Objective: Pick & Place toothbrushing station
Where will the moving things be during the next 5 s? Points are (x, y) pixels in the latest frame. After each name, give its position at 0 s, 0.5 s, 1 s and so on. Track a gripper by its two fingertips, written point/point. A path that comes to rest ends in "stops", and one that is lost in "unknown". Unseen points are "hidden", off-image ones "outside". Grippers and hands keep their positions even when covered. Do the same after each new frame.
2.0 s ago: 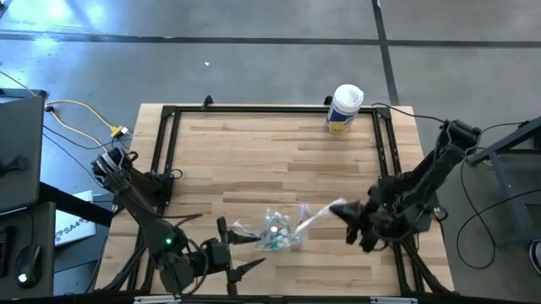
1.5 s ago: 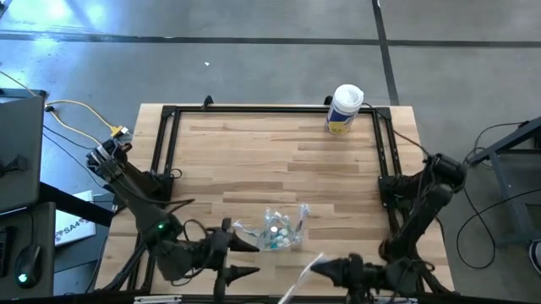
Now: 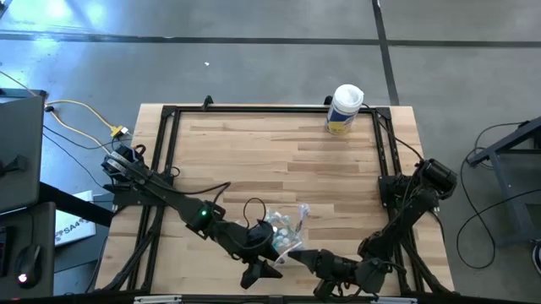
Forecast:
plastic-wrapped toothbrush: (286, 254) (285, 253) (285, 252) (279, 252) (265, 255) (262, 252) (258, 247) (258, 246) stops
robot's left gripper: (285, 263)/(283, 277) (283, 265)/(283, 267) (283, 260)/(283, 261) (282, 261)/(282, 262) (262, 261)/(262, 261) (272, 253)/(272, 253) (265, 249)/(265, 250) (266, 246)/(266, 247) (266, 240)/(266, 240) (264, 248)/(264, 249) (268, 243)/(267, 243)
robot's right gripper: (289, 254)/(289, 254) (290, 254)/(290, 254) (292, 258)/(292, 258) (304, 267)/(306, 263) (320, 245)/(324, 235) (342, 209)/(344, 201) (341, 211)/(342, 204) (356, 195)/(356, 195) (358, 184)/(358, 184) stops

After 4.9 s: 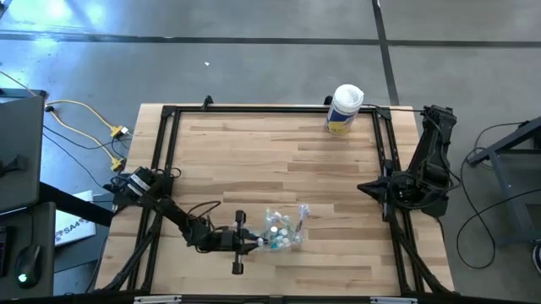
plastic-wrapped toothbrush: (260, 242) (253, 251) (246, 264) (263, 249) (265, 242) (265, 241) (265, 241) (264, 241) stops
robot's left gripper: (267, 243)/(267, 243) (265, 245)/(265, 246) (256, 262)/(256, 263) (270, 250)/(270, 251) (269, 238)/(269, 238) (271, 237)/(271, 238) (271, 237)/(271, 238) (270, 236)/(271, 238) (269, 232)/(273, 242) (266, 231)/(272, 242) (269, 234)/(275, 245)
robot's right gripper: (357, 187)/(357, 187) (357, 188)/(357, 188) (355, 193)/(355, 193) (355, 193)/(355, 193) (355, 199)/(355, 199) (355, 201)/(355, 200) (355, 204)/(355, 204) stops

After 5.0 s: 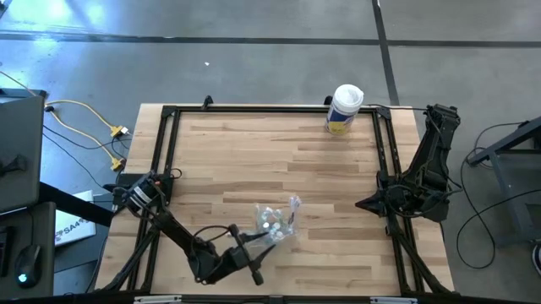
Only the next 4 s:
robot's left gripper: (269, 233)/(275, 245) (269, 229)/(278, 240) (251, 198)/(252, 199) (206, 144)/(206, 144) (196, 159)/(196, 159) (201, 178)/(201, 178) (206, 192)/(206, 192) (206, 202)/(206, 202) (206, 203)/(206, 203)
robot's right gripper: (355, 205)/(355, 205) (355, 205)/(355, 205) (357, 198)/(357, 198) (356, 182)/(356, 182) (346, 176)/(346, 176) (338, 170)/(338, 170) (337, 172)/(337, 172) (336, 175)/(336, 175) (335, 178)/(335, 178)

